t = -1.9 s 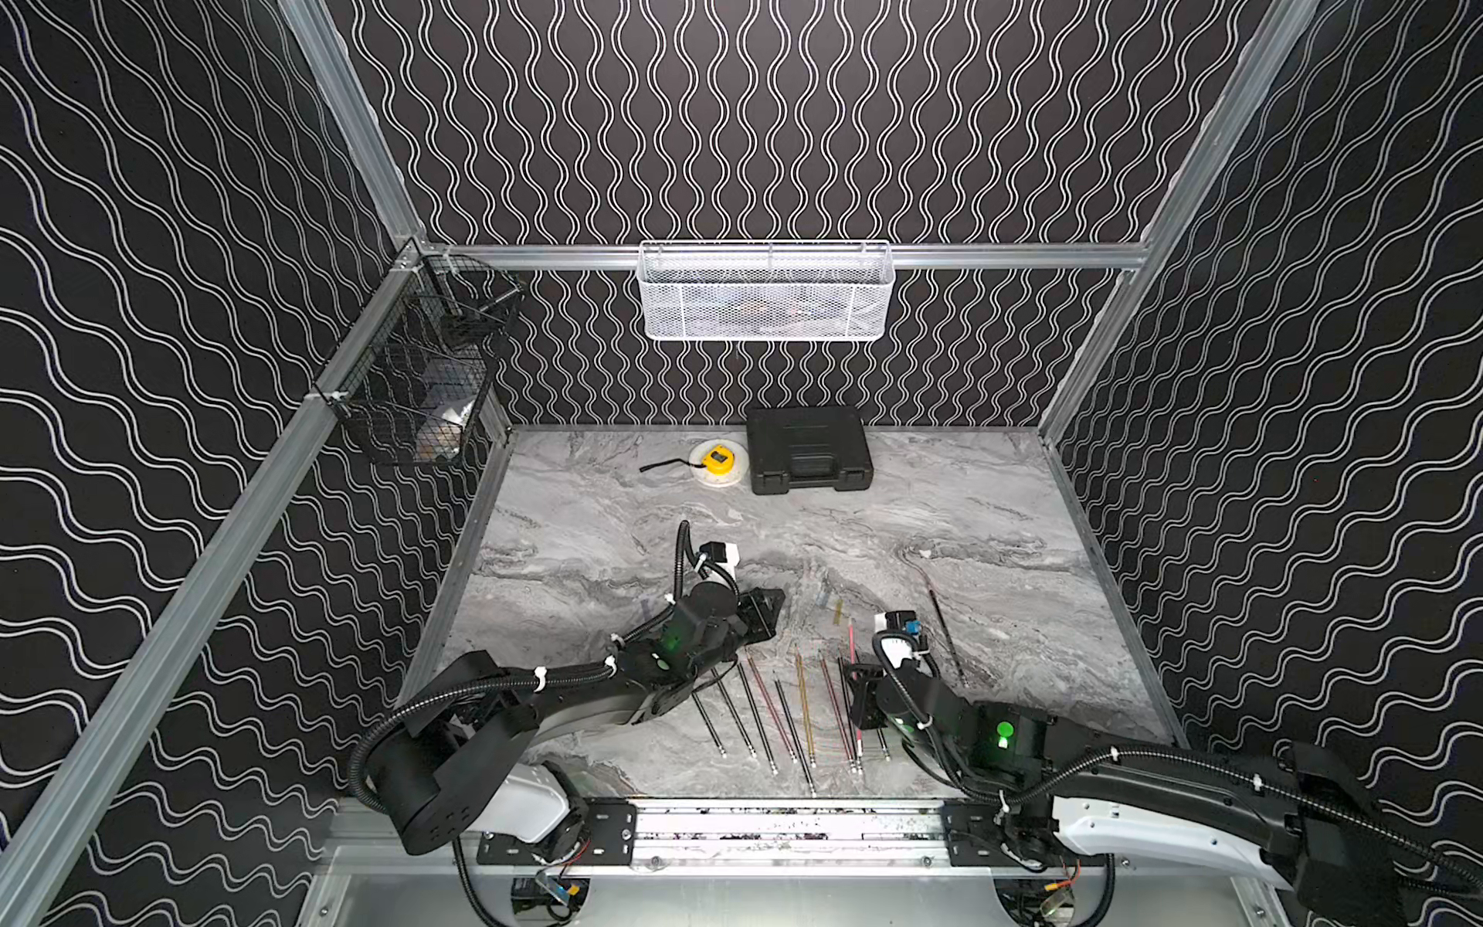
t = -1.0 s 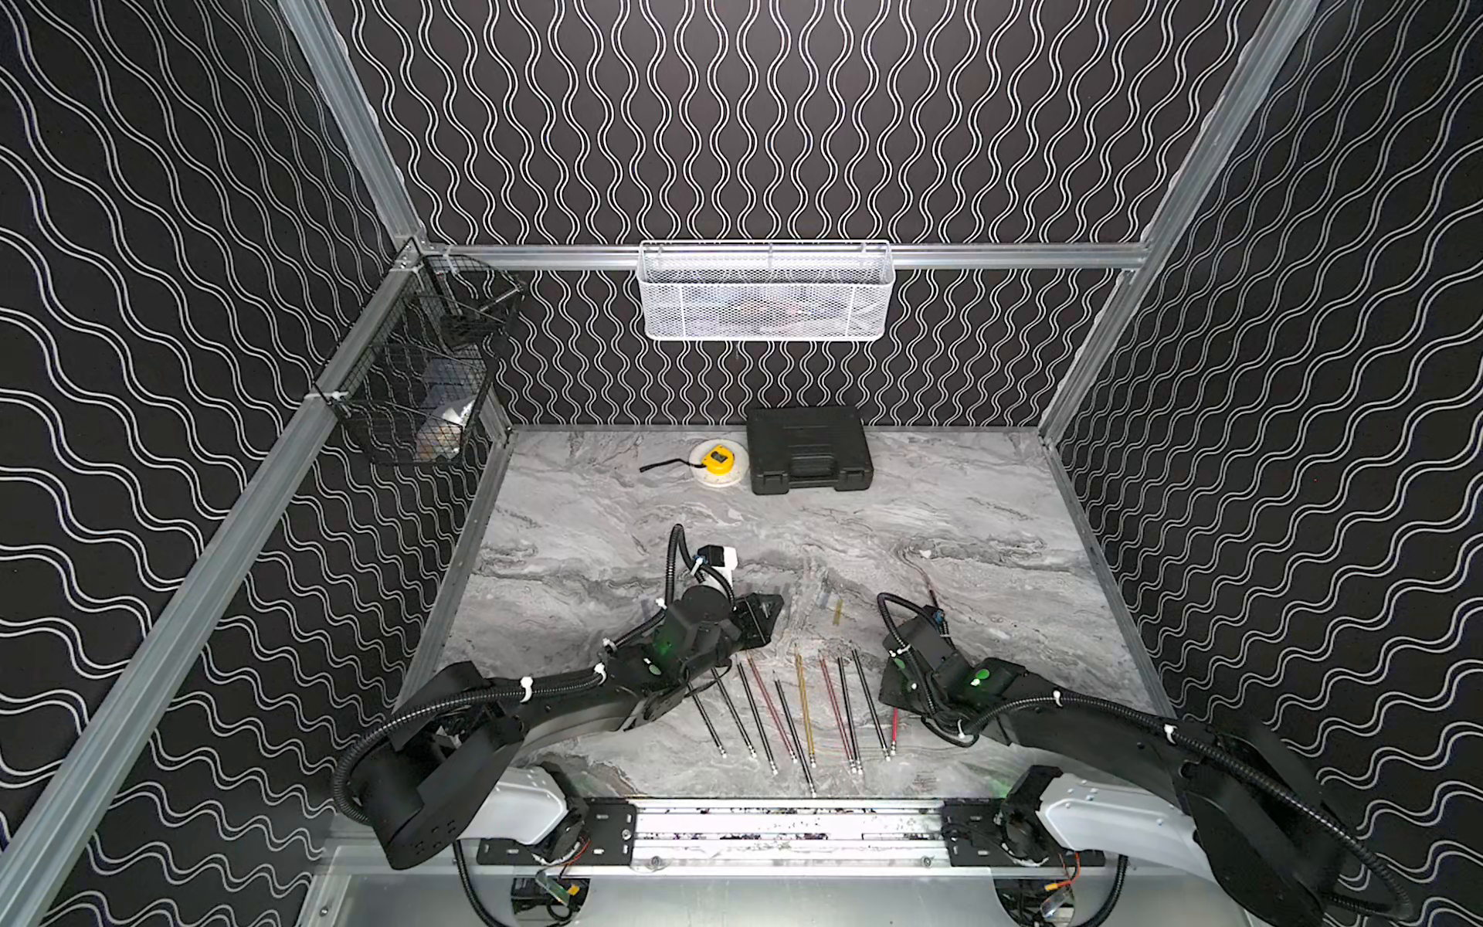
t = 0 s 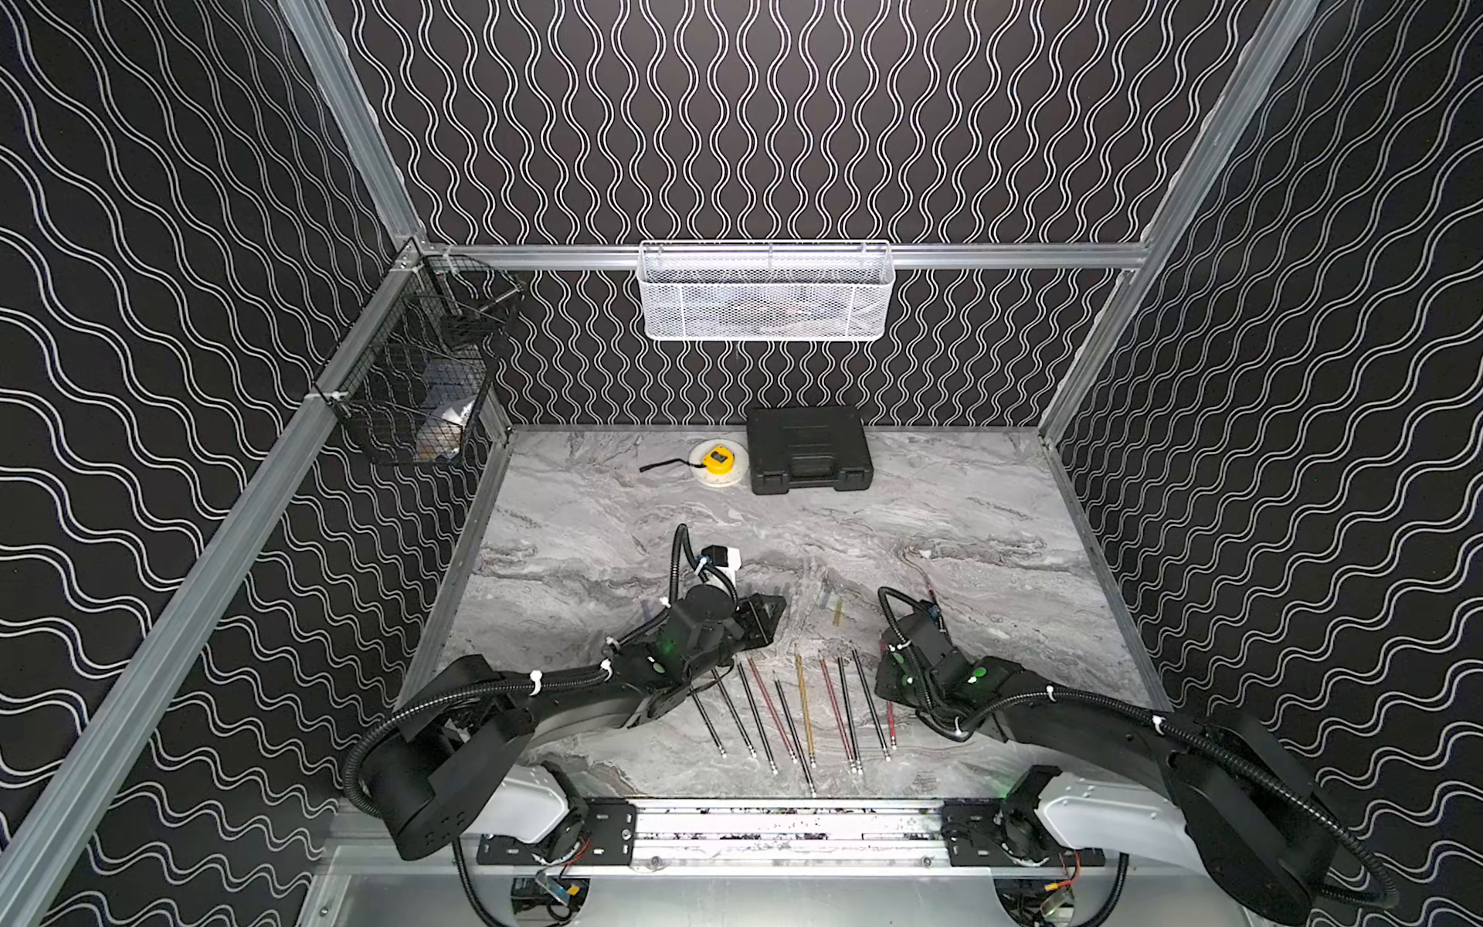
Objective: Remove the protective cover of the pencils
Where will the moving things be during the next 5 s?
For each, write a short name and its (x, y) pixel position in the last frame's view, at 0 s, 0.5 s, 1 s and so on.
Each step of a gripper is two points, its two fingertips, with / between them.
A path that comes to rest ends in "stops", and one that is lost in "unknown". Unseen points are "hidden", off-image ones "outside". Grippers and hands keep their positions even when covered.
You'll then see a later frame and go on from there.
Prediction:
left gripper: (783, 603)/(774, 623) (831, 617)/(824, 636) (871, 629)/(867, 647) (885, 632)/(880, 647) (887, 628)/(883, 641) (887, 625)/(882, 639) (877, 618)/(871, 637) (846, 603)/(837, 633) (799, 596)/(790, 635) (799, 593)/(790, 637) (783, 598)/(774, 644)
right gripper: (878, 691)/(897, 691) (894, 683)/(907, 667) (906, 678)/(916, 650) (908, 682)/(917, 654) (908, 682)/(918, 654) (909, 680)/(919, 652) (916, 663)/(926, 636) (930, 650)/(945, 631) (931, 640)/(952, 626) (927, 649)/(948, 635) (901, 637)/(918, 630)

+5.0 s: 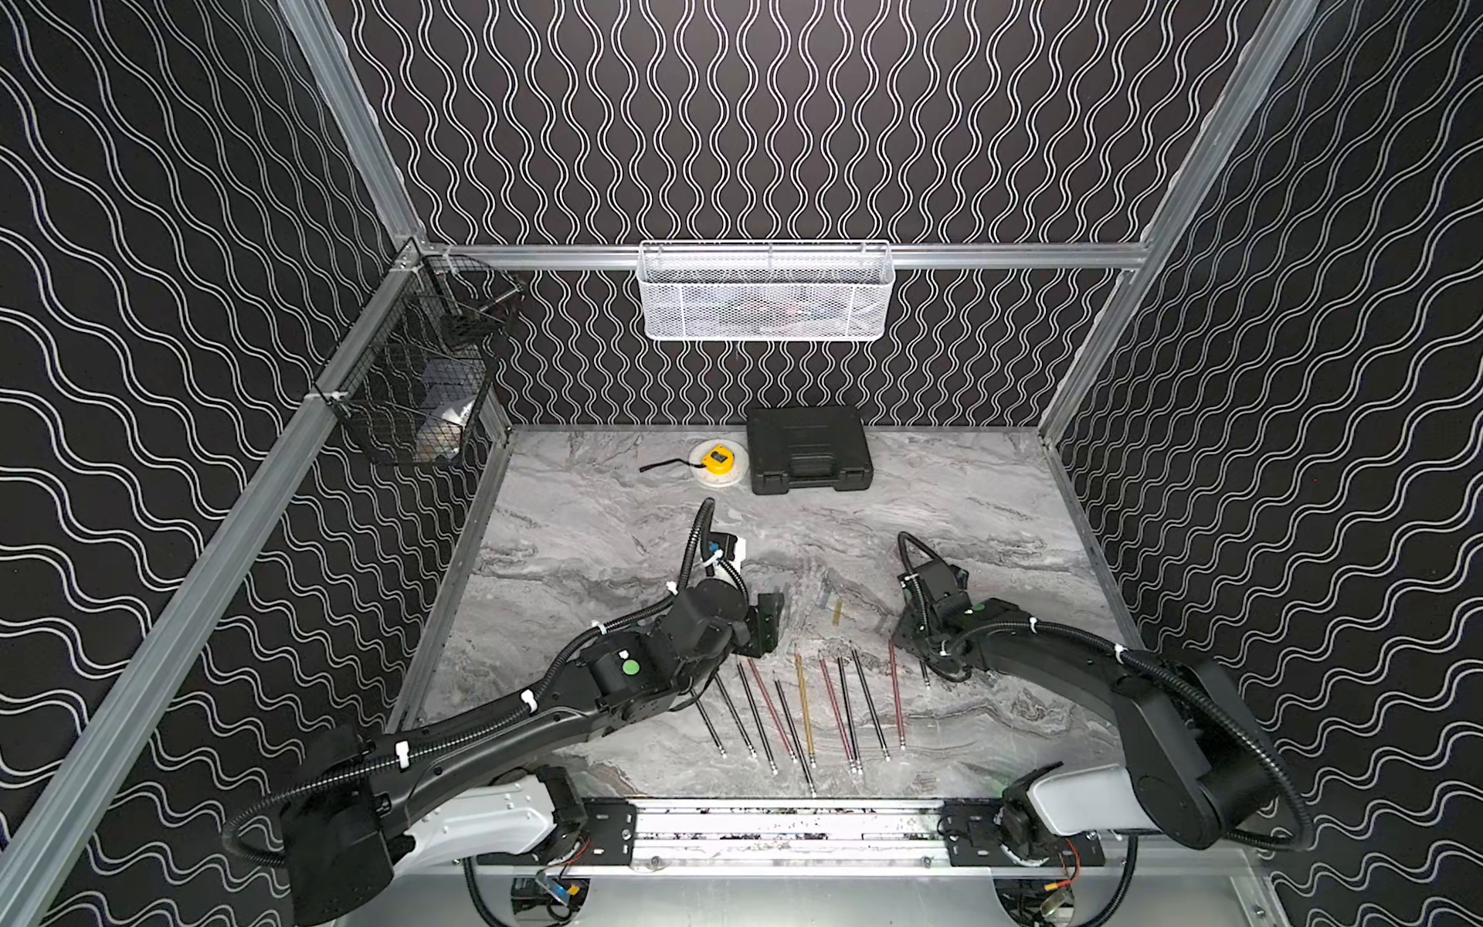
red pencil: (897, 693) (897, 693) (897, 693) (850, 681) (850, 681) (850, 681) (850, 681) (850, 681) (850, 681) hidden hidden
black pencil: hidden hidden hidden (895, 636) (900, 660) (889, 662) (873, 648) (858, 659) (842, 671) (832, 676) (822, 680)
translucent pencil cap: hidden hidden hidden hidden hidden (874, 632) (839, 642) hidden hidden hidden hidden
left gripper: (783, 598)/(774, 644) (786, 589)/(779, 635) (788, 589)/(781, 635) (789, 589)/(782, 636) (797, 593)/(788, 640) (820, 606)/(804, 650) (834, 616)/(817, 657) (829, 620)/(814, 658) (826, 614)/(805, 656) stops
right gripper: (901, 637)/(918, 630) (887, 630)/(904, 626) (878, 623)/(894, 621) (883, 628)/(898, 628) (893, 648)/(905, 644) (878, 661)/(887, 648) (847, 660)/(856, 648) (830, 668)/(839, 657) (812, 670)/(821, 661) (805, 672)/(814, 663) (798, 673)/(808, 663)

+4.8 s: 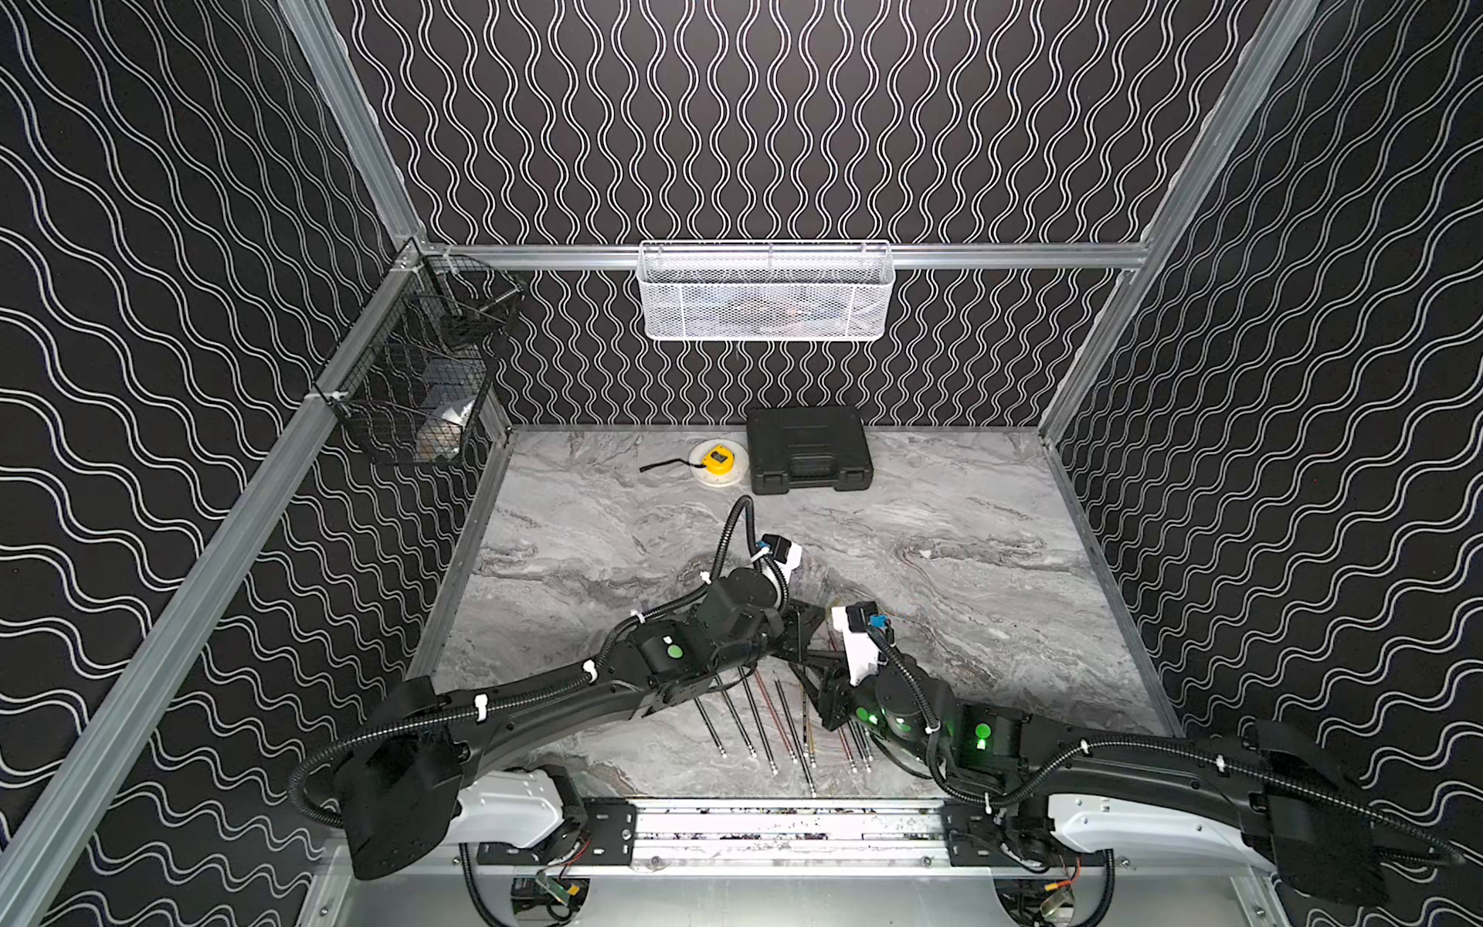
black pencil: (825, 679) (818, 682) (812, 685) (794, 701) (796, 692) (810, 696) (825, 707) (867, 707) (884, 718) stops
left gripper: (823, 612)/(802, 656) (817, 617)/(798, 657) (812, 622)/(794, 658) (798, 635)/(785, 658) (804, 613)/(794, 632) (807, 577)/(801, 597) (809, 547)/(804, 568) (824, 564)/(820, 580) (833, 577)/(829, 589) stops
right gripper: (799, 672)/(809, 663) (797, 673)/(806, 664) (794, 676)/(803, 666) (781, 684)/(792, 677) (786, 671)/(798, 664) (798, 672)/(810, 666) (813, 677)/(825, 672) (857, 684)/(870, 681) (871, 698)/(887, 698) stops

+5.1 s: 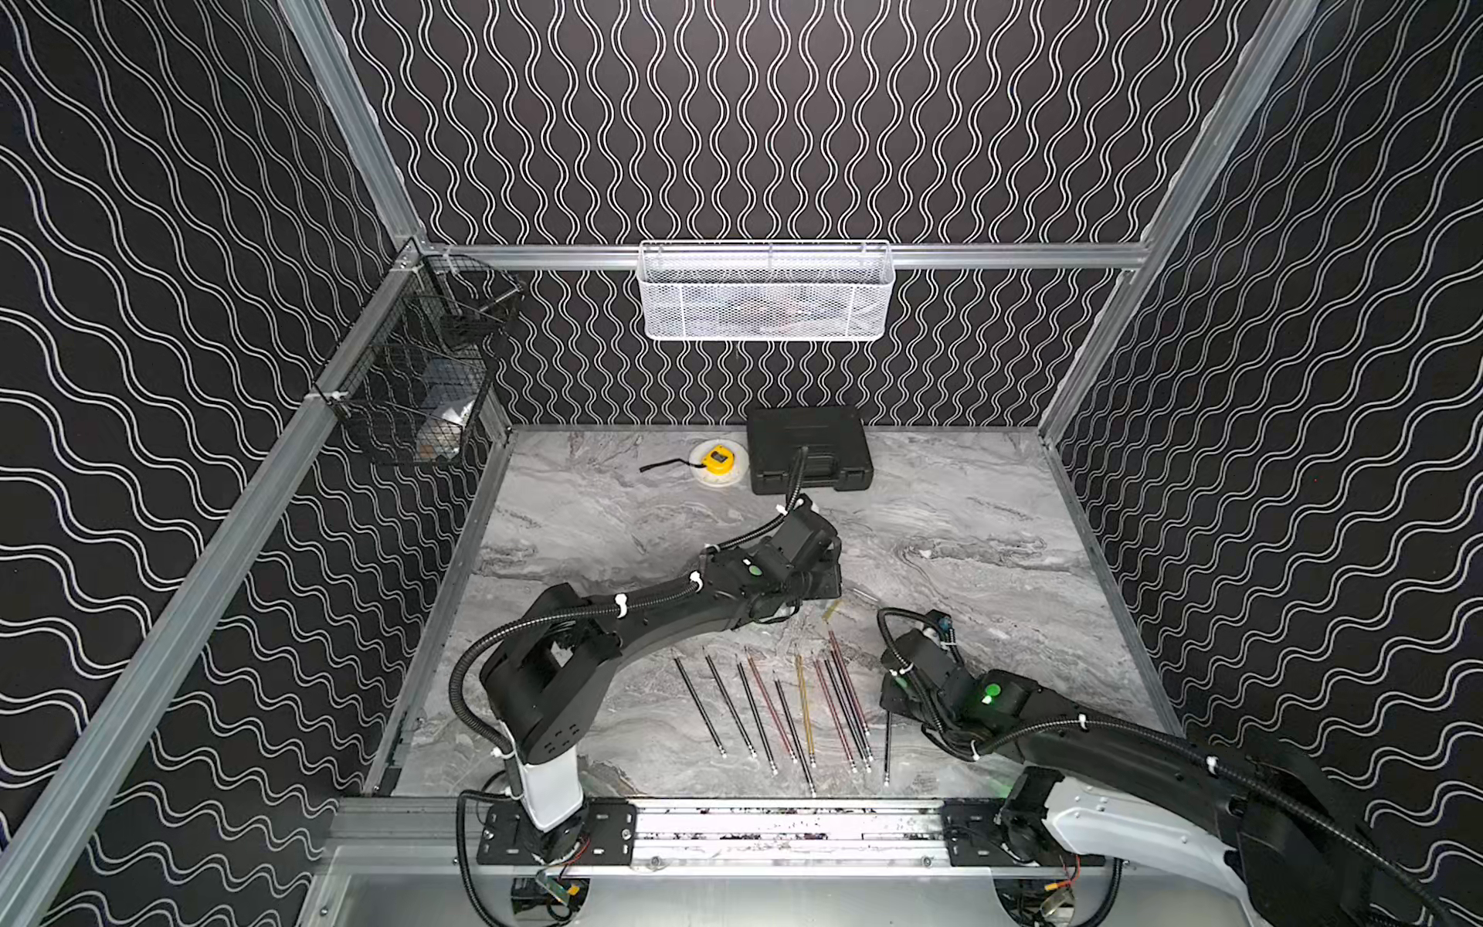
left gripper: (837, 582)/(832, 593) (908, 612)/(899, 623) (915, 621)/(904, 630) (922, 619)/(906, 630) (920, 614)/(899, 626) (912, 593)/(888, 603) (770, 563)/(691, 565) (655, 578)/(566, 588) (640, 567)/(556, 574) stops
right gripper: (881, 700)/(899, 700) (918, 686)/(927, 656) (943, 688)/(950, 656) (943, 688)/(950, 656) (943, 688)/(950, 656) (937, 654)/(942, 619) (893, 604)/(900, 562) (933, 567)/(1012, 573) (953, 558)/(1046, 579) stops

